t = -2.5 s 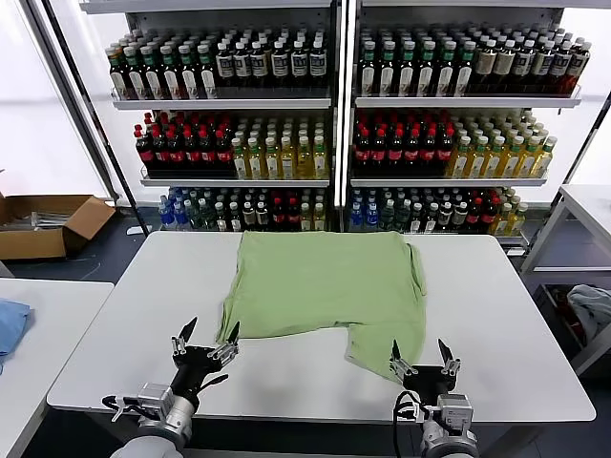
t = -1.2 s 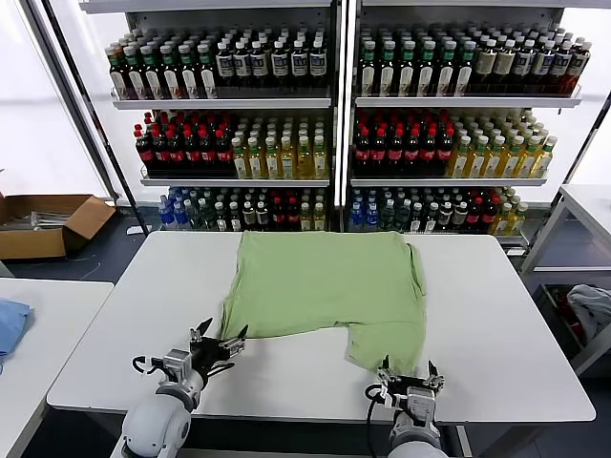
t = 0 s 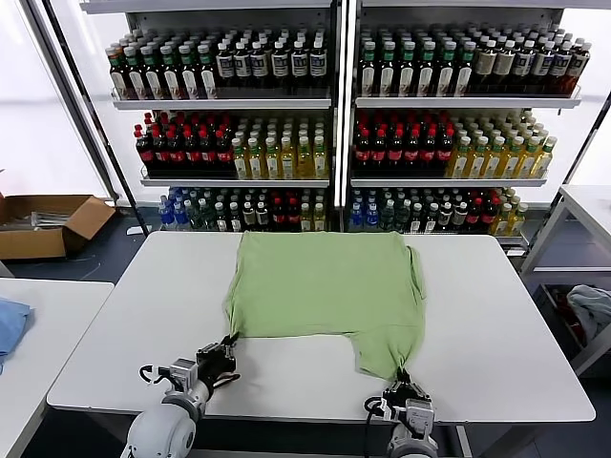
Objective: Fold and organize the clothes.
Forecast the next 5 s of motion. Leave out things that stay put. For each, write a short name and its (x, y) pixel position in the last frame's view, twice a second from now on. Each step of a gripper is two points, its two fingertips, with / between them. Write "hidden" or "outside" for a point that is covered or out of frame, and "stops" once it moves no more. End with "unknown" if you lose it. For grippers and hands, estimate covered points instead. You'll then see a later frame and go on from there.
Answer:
light green polo shirt: (331, 290) (331, 290) (329, 282) (328, 271) stops
robot's left gripper: (235, 333)/(237, 334) (235, 316)/(237, 317) (239, 293)/(241, 293) (245, 272)/(247, 272) (247, 265)/(249, 264) (235, 268)/(255, 267) (227, 272)/(259, 271) (228, 277)/(260, 277) (228, 279)/(260, 280) (231, 284)/(256, 285) (242, 291)/(249, 292)
robot's right gripper: (402, 374)/(400, 373) (412, 343)/(409, 343) (413, 296)/(410, 296) (405, 261)/(403, 261) (405, 256)/(398, 256) (415, 252)/(388, 248) (424, 255)/(390, 248) (445, 280)/(410, 274) (448, 288)/(413, 284) (438, 296)/(412, 293) (424, 302)/(418, 301)

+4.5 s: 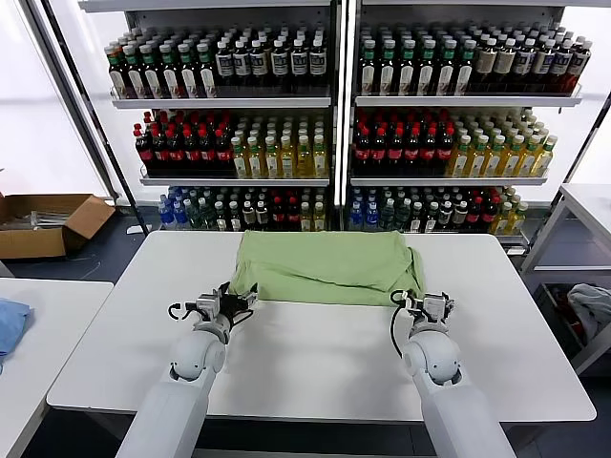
light green polo shirt: (327, 268) (330, 269) (332, 282) (333, 294) (334, 314) (335, 336) stops
robot's left gripper: (231, 284)/(256, 285) (242, 291)/(249, 292) (240, 293)/(242, 293) (233, 305)/(235, 306) (223, 357)/(225, 358) (209, 361)/(229, 364) (198, 298)/(237, 303) (226, 262)/(259, 267) (227, 265)/(258, 270) (228, 270)/(259, 275) (227, 276)/(257, 280)
robot's right gripper: (438, 296)/(412, 293) (424, 302)/(418, 301) (421, 308)/(419, 307) (432, 326)/(429, 325) (451, 382)/(441, 380) (477, 365)/(438, 357) (474, 276)/(432, 272) (439, 231)/(403, 231) (418, 235)/(386, 234) (407, 248)/(376, 247) (402, 260)/(373, 259)

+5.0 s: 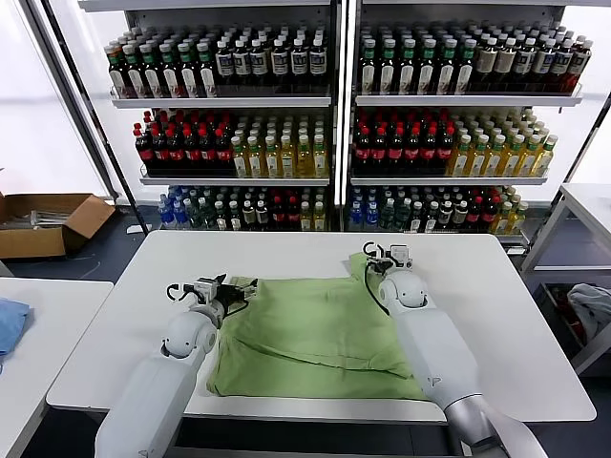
light green polo shirt: (335, 336) (335, 336) (333, 334) (332, 331) (331, 330) (330, 340) (330, 348) stops
robot's left gripper: (227, 276)/(257, 280) (238, 284)/(253, 286) (243, 281)/(245, 281) (242, 265)/(244, 265) (239, 271)/(241, 271) (238, 289)/(240, 289) (241, 309)/(243, 310) (239, 320)/(241, 320) (234, 319)/(248, 323) (216, 314)/(250, 322) (213, 326)/(248, 329)
robot's right gripper: (402, 260)/(373, 259) (398, 264)/(382, 264) (395, 264)/(393, 264) (397, 243)/(395, 242) (405, 253)/(402, 253) (426, 288)/(423, 287) (435, 313)/(432, 313) (436, 333)/(433, 333) (434, 346)/(431, 345) (456, 339)/(429, 335) (470, 324)/(426, 317)

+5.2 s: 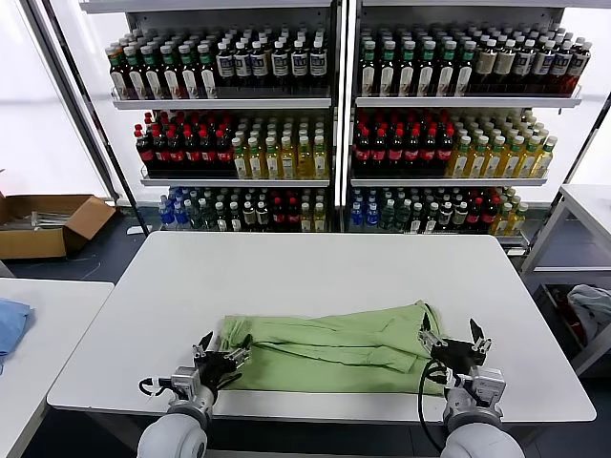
light green polo shirt: (332, 352) (332, 352) (311, 349) (186, 334) (201, 336) (215, 338) (230, 340) stops
robot's left gripper: (214, 333)/(249, 335) (223, 339)/(240, 339) (208, 331)/(211, 331) (94, 291)/(98, 291) (151, 293)/(154, 294) (230, 308)/(233, 308) (259, 316)/(262, 316) (272, 321)/(286, 324) (283, 317)/(315, 319) (209, 290)/(243, 288) (177, 306)/(211, 303)
robot's right gripper: (470, 319)/(426, 312) (472, 312)/(428, 305) (472, 306)/(427, 299) (467, 302)/(422, 295) (480, 308)/(435, 300) (497, 322)/(449, 312) (498, 333)/(450, 322) (489, 335)/(442, 325) (477, 331)/(432, 323) (461, 320)/(417, 314) (453, 313)/(409, 308)

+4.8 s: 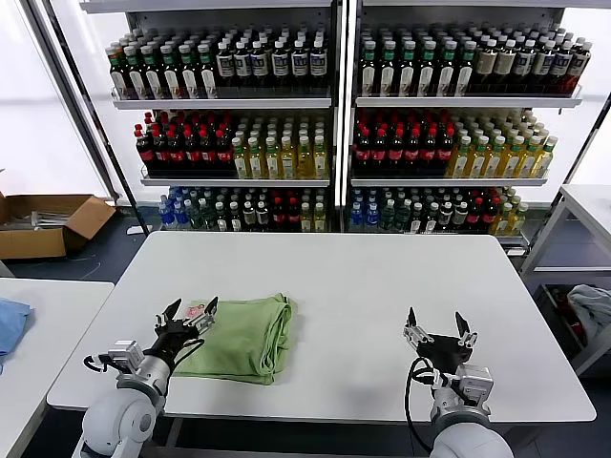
light green polo shirt: (231, 340) (231, 340) (232, 340) (234, 340) (213, 334) (161, 320) (150, 316) (231, 321) (290, 327) (300, 330) (309, 332)
robot's left gripper: (183, 300)/(217, 298) (172, 316)/(206, 313) (172, 326)/(205, 323) (190, 330)/(204, 329) (185, 325)/(188, 325) (106, 287)/(109, 287) (139, 283)/(142, 283) (266, 310)/(269, 311) (334, 309)/(338, 310) (340, 297)/(363, 297) (277, 295)/(311, 295)
robot's right gripper: (455, 314)/(412, 309) (450, 313)/(406, 308) (445, 313)/(402, 308) (444, 311)/(401, 307) (447, 309)/(403, 304) (444, 309)/(400, 305) (454, 315)/(410, 310) (472, 331)/(427, 323) (478, 339)/(432, 330) (462, 338)/(418, 330) (409, 340)/(373, 330)

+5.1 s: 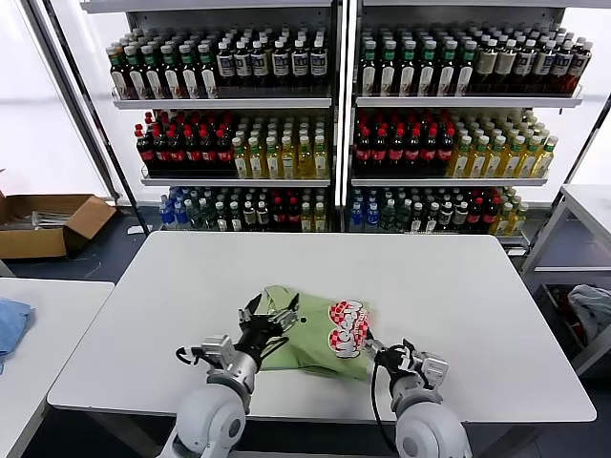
light green polo shirt: (311, 333) (315, 332) (319, 331) (330, 329) (352, 328) (371, 326) stops
robot's left gripper: (265, 296)/(301, 296) (242, 301)/(278, 300) (233, 304)/(269, 302) (234, 307)/(271, 305) (238, 313)/(275, 311) (241, 321)/(277, 319) (244, 330)/(281, 328) (243, 333)/(280, 332) (244, 333)/(281, 332) (241, 337)/(278, 335) (242, 341)/(279, 339)
robot's right gripper: (402, 341)/(367, 331) (378, 342)/(354, 336) (363, 337)/(360, 337) (394, 324)/(391, 323) (431, 319)/(422, 319) (427, 330)/(394, 328) (429, 351)/(391, 345) (429, 357)/(392, 350) (415, 323)/(375, 320) (387, 340)/(348, 342) (381, 353)/(343, 355)

